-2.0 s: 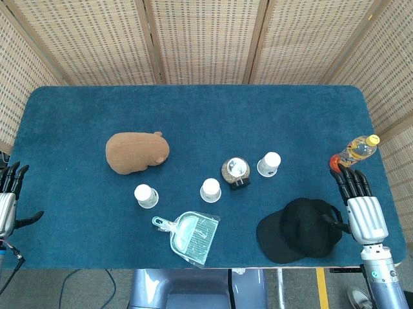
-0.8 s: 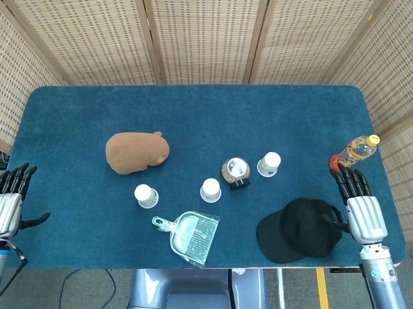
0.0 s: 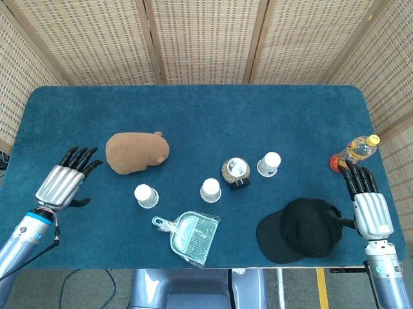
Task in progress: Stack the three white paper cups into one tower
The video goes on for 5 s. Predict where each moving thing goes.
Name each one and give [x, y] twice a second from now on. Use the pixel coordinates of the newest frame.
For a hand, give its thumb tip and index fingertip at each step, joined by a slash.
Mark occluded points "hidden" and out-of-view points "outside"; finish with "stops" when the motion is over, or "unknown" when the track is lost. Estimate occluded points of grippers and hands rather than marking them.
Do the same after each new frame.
white paper cup: [146, 196] [146, 196] [146, 196] [146, 196] [150, 191] [168, 180] [193, 175] [207, 179] [210, 183] [211, 186] [211, 190]
left robot hand: [90, 200]/[103, 162] [120, 202]/[137, 169] [131, 204]/[149, 174] [137, 204]/[153, 179] [140, 198]/[155, 174] [157, 188]/[172, 163] [183, 183]/[199, 157] [198, 186]/[215, 161] [203, 190]/[219, 167] [203, 192]/[220, 167] [189, 190]/[210, 156]
right robot hand: [328, 212]/[338, 165] [330, 210]/[343, 164] [333, 208]/[346, 162] [334, 208]/[348, 161] [336, 207]/[350, 160] [338, 206]/[353, 160] [343, 205]/[360, 160] [347, 203]/[366, 159] stops

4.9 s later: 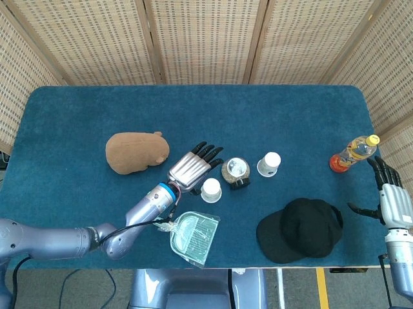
white paper cup: [269, 164] [269, 164] [269, 164] [269, 164] [269, 164] [269, 164] [268, 163] [261, 158] [241, 169] [222, 184] [216, 185]
left robot hand: [199, 192]/[223, 161] [148, 182]/[161, 138] [100, 196]/[101, 150] [72, 204]/[66, 158] [73, 203]/[67, 157] [73, 202]/[68, 157] [75, 202]/[70, 157] [74, 201]/[69, 155] [74, 201]/[68, 155] [73, 200]/[67, 155] [71, 200]/[65, 154]
right robot hand: [348, 203]/[367, 158] [345, 204]/[364, 160] [326, 194]/[337, 150] [296, 181]/[296, 143] [271, 173]/[265, 143] [268, 172]/[262, 146] [269, 171]/[266, 149] [264, 166]/[262, 145] [246, 180]/[242, 157] [228, 193]/[222, 170] [221, 193]/[214, 173]

